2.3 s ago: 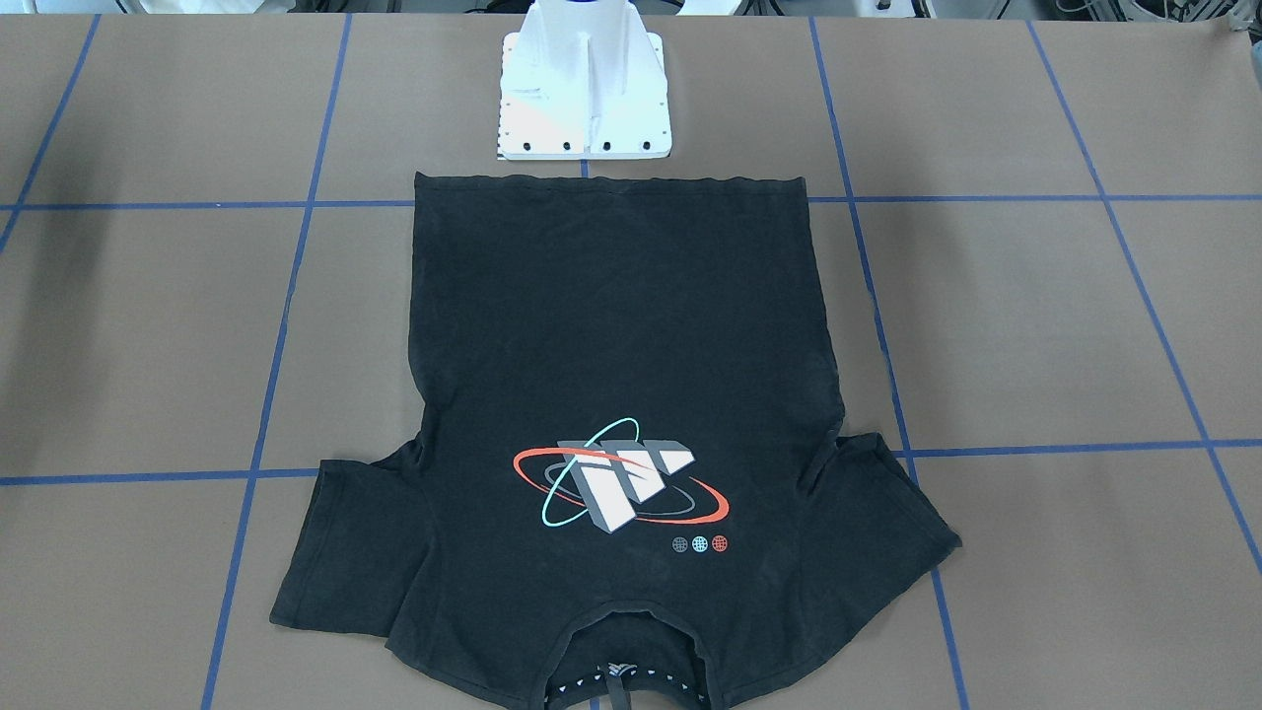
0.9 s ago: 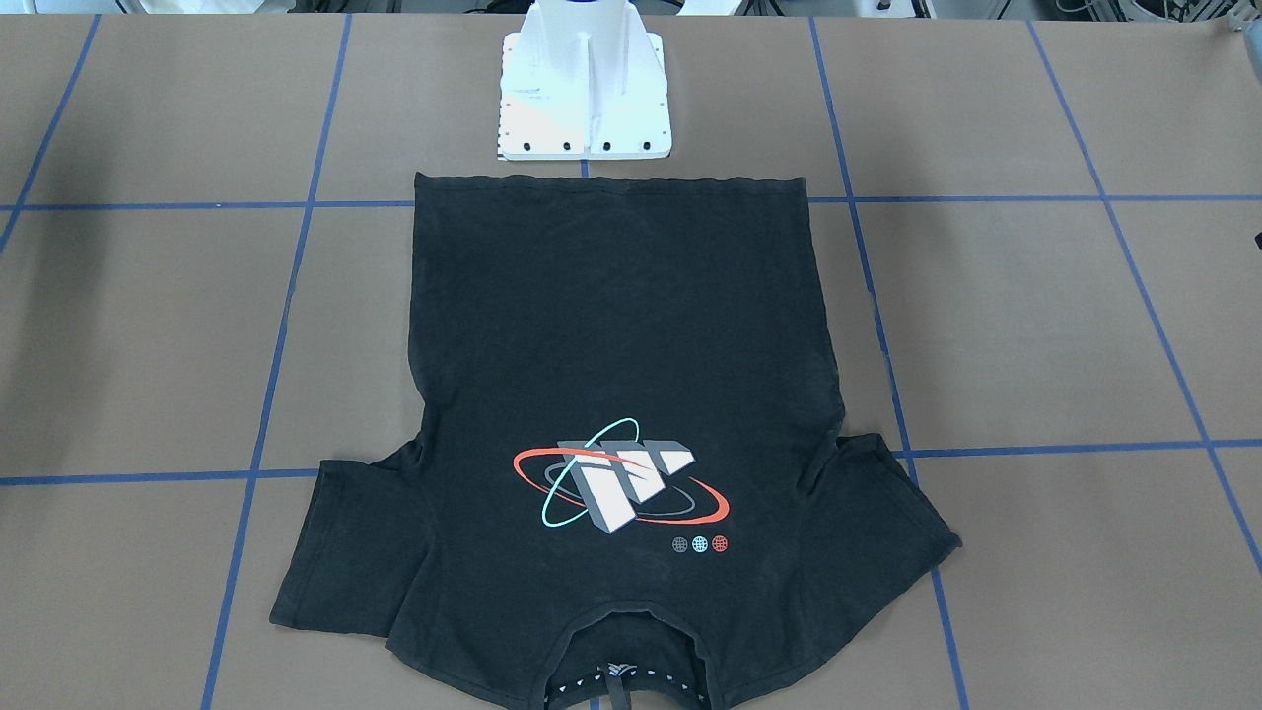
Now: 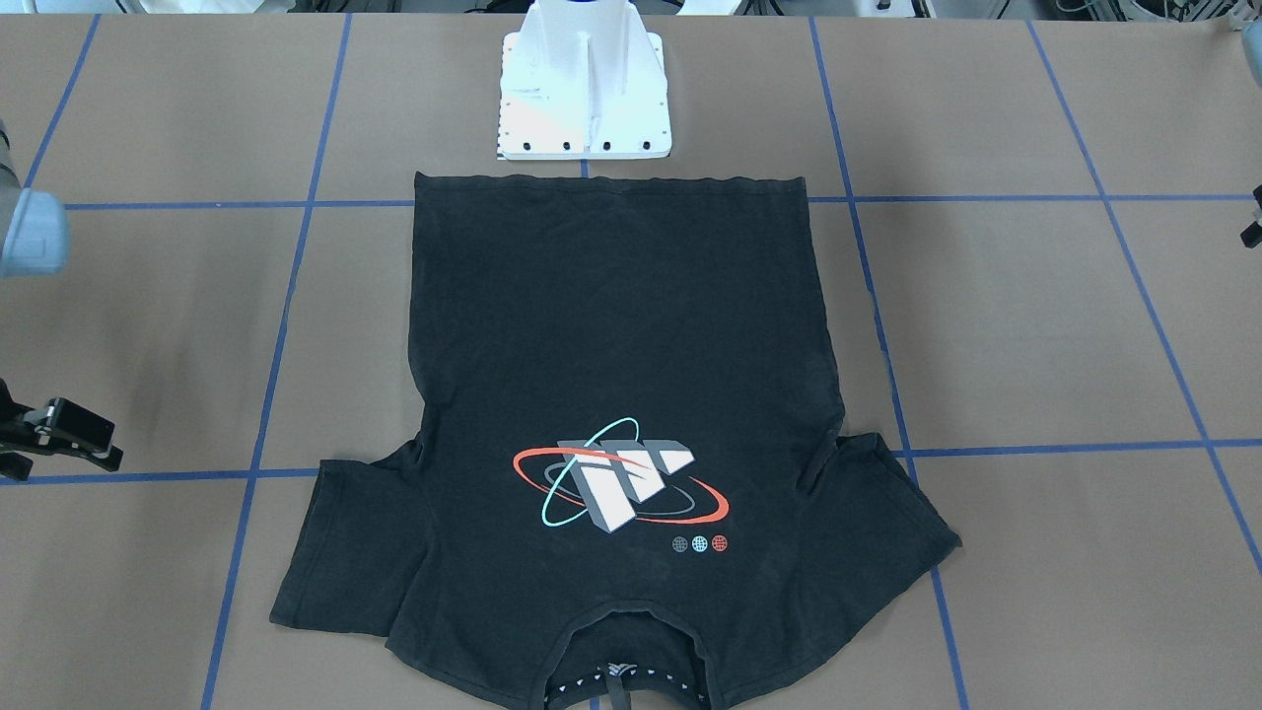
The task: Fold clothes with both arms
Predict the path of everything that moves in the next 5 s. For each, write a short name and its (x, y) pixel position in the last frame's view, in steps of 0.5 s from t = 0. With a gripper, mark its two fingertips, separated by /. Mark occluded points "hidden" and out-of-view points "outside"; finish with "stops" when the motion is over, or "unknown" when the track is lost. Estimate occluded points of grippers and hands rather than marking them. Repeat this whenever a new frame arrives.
robot's right gripper: (117, 462)/(33, 471) (192, 533)/(104, 544) (265, 611)/(182, 618) (286, 639)/(226, 638) (295, 625)/(244, 628) (290, 623)/(246, 626) (292, 626)/(253, 628) (296, 623)/(264, 626) (287, 625)/(285, 625) (343, 586)/(341, 586) (471, 526)/(469, 526)

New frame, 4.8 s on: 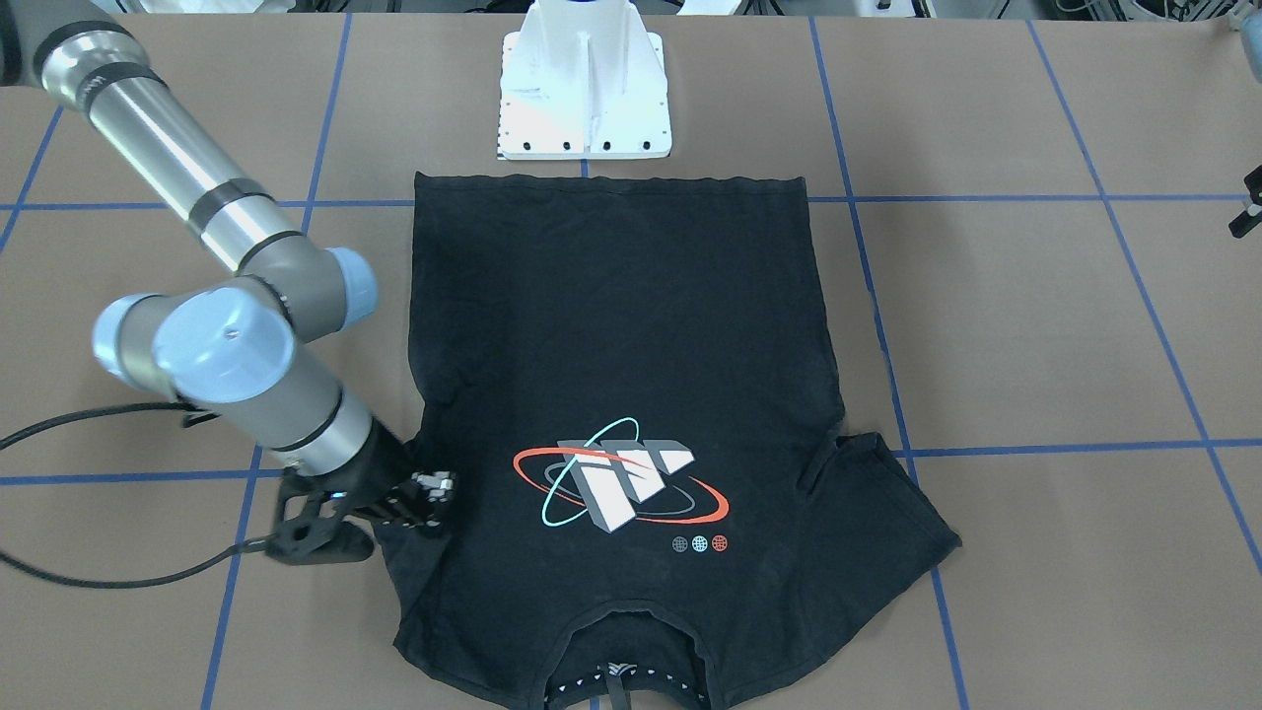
robot's left gripper: outside/(1233, 234) outside/(1232, 233) outside/(1232, 233) outside/(1231, 233) (1259, 288)/(1185, 257) (1154, 378)/(1083, 345) (1069, 499)/(1009, 463) (1008, 540)/(968, 515) (993, 555)/(961, 535) (976, 551)/(945, 532) (974, 556)/(944, 538)
robot's right gripper: (437, 532)/(435, 532) (510, 538)/(508, 538) (539, 553)/(537, 553) (550, 557)/(549, 557) (577, 553)/(547, 551) (632, 485)/(558, 480) (570, 398)/(496, 396) (532, 371)/(461, 370) (529, 370)/(459, 369) (528, 370)/(458, 369) (495, 357)/(425, 356)

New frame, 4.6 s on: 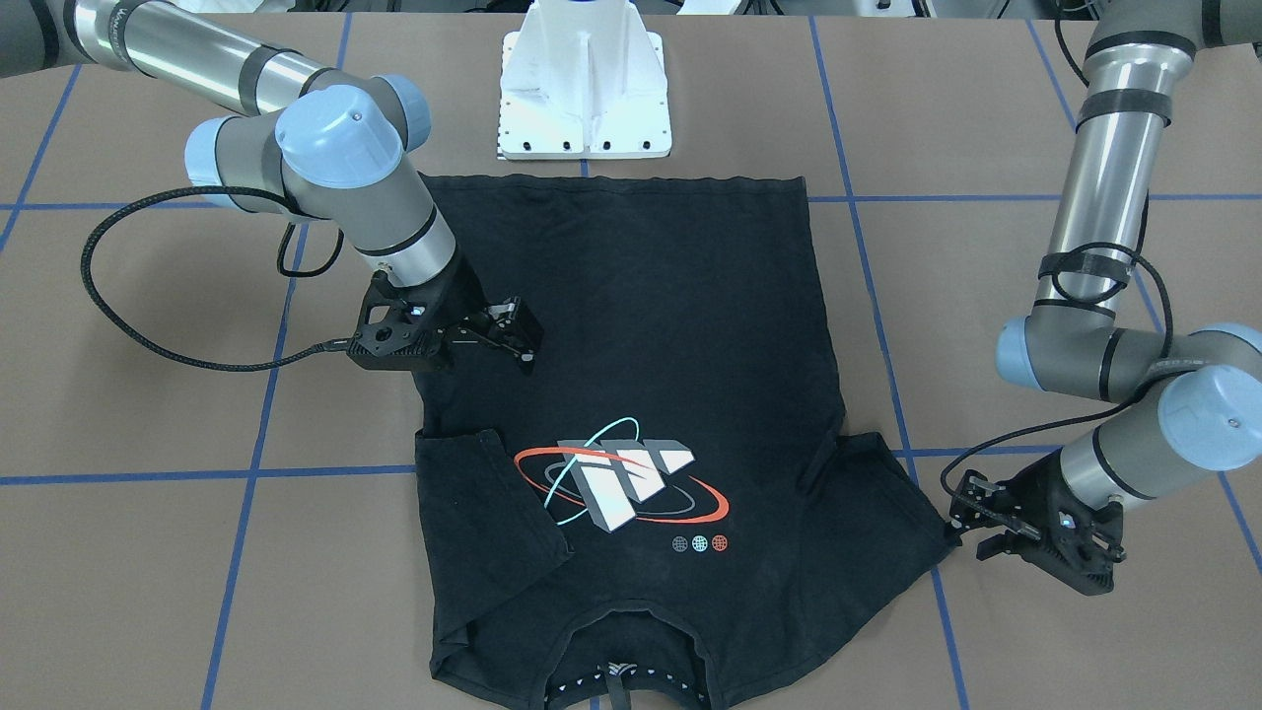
robot's left gripper: (976, 551)/(945, 532) (974, 556)/(944, 538) (967, 555)/(939, 538) (960, 551)/(946, 543) (949, 548)/(949, 547) (915, 516)/(914, 516) (784, 489)/(784, 489) (763, 537)/(762, 537) (769, 550)/(747, 545) (785, 493)/(722, 474) (819, 398)/(763, 378)
robot's right gripper: (527, 370)/(456, 369) (493, 356)/(424, 355) (489, 353)/(420, 352) (489, 353)/(420, 352) (490, 353)/(421, 352) (489, 352)/(420, 352) (485, 354)/(416, 353) (485, 354)/(416, 352) (484, 354)/(416, 352) (465, 331)/(402, 322) (452, 251)/(406, 230)

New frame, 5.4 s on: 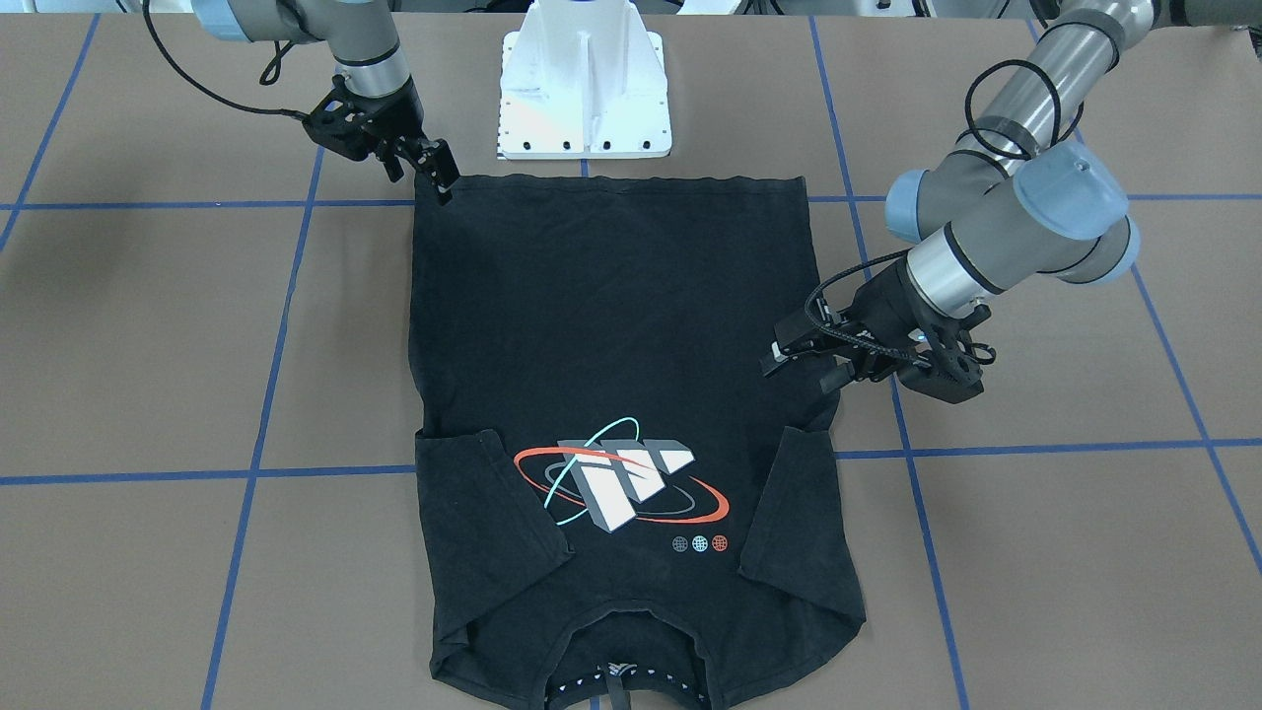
robot's left gripper: (819, 389)/(764, 371) (818, 388)/(763, 371) (812, 390)/(757, 374) (811, 391)/(756, 375) (813, 390)/(758, 375) (824, 384)/(770, 369) (845, 280)/(799, 270) (805, 190)/(763, 195) (807, 186)/(765, 196) (810, 187)/(773, 197) (816, 182)/(781, 193)
robot's right gripper: (445, 203)/(400, 182) (435, 187)/(394, 167) (435, 184)/(398, 167) (436, 182)/(400, 165) (426, 182)/(413, 176) (418, 176)/(418, 176) (413, 160)/(413, 160) (415, 152)/(415, 152) stops

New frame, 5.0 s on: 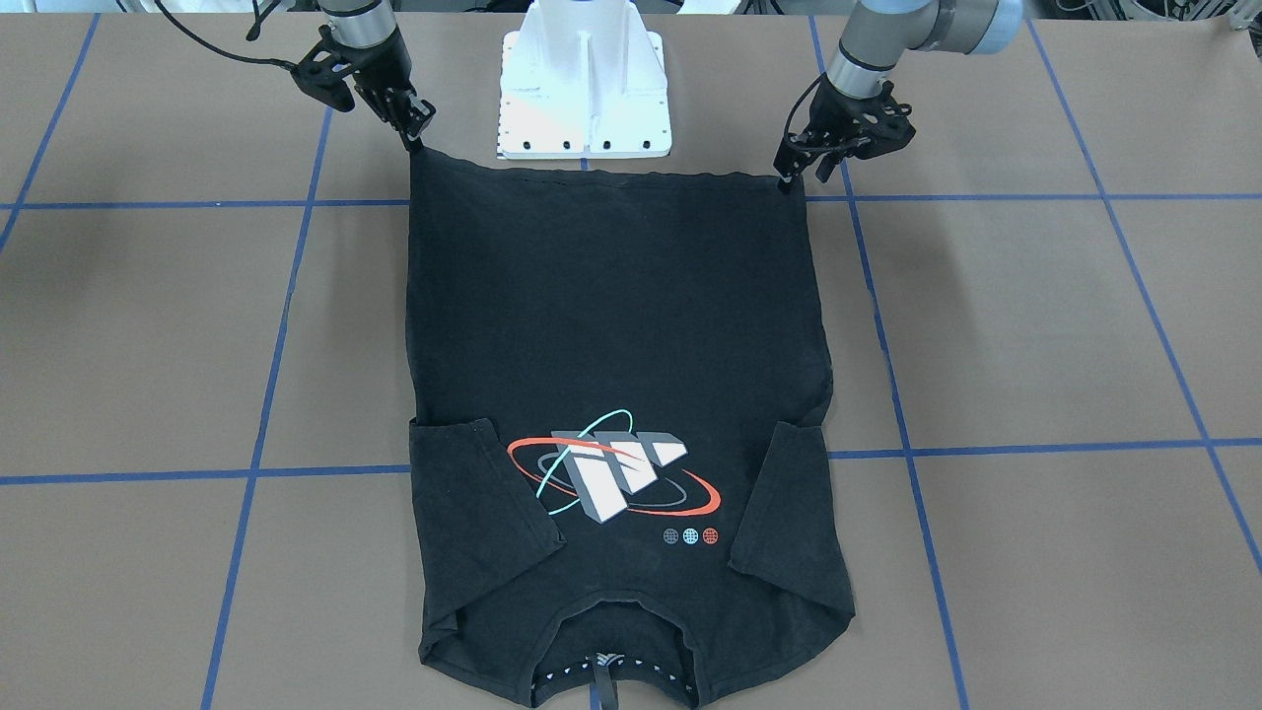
black printed T-shirt: (623, 426) (623, 426) (622, 421) (622, 415) (615, 411) (605, 408) (594, 405) (596, 418) (601, 437) (607, 456) (610, 466)
robot's left gripper: (816, 183)/(781, 193) (805, 173)/(775, 183) (794, 179)/(786, 182) (797, 165)/(797, 165) (777, 116)/(776, 116) (765, 80)/(765, 80) (758, 154)/(757, 154) (795, 290)/(795, 291) (853, 404)/(852, 405) (853, 489)/(852, 489) (866, 541)/(864, 542)
robot's right gripper: (416, 150)/(416, 150) (418, 146)/(418, 146) (418, 146)/(417, 146) (416, 143)/(415, 143) (399, 102)/(399, 102) (368, 82)/(367, 82) (323, 176)/(323, 176) (326, 308)/(325, 308) (306, 403)/(306, 403) (336, 485)/(336, 485) (348, 522)/(347, 522)

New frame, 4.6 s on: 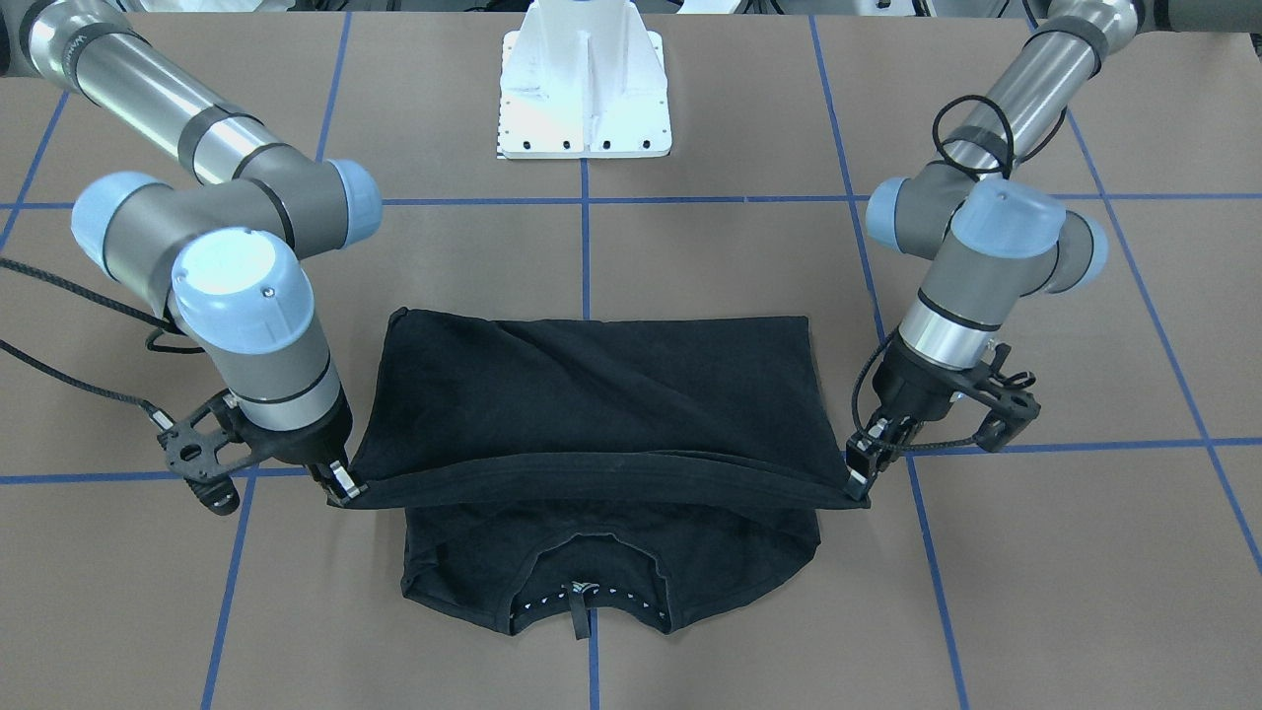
robot's left gripper: (853, 496)/(853, 496) (868, 544)/(866, 545) (916, 558)/(893, 572) (926, 558)/(899, 574) (924, 554)/(896, 568) (933, 529)/(905, 541) (934, 524)/(906, 535) (938, 525)/(910, 536) stops
robot's right gripper: (339, 491)/(338, 491) (346, 525)/(346, 524) (371, 557)/(345, 526) (411, 455)/(367, 408) (407, 361)/(366, 323) (431, 342)/(395, 305) (437, 335)/(406, 304) (420, 323)/(416, 319) (405, 311)/(405, 311) (407, 319)/(403, 316) (416, 331)/(392, 306)

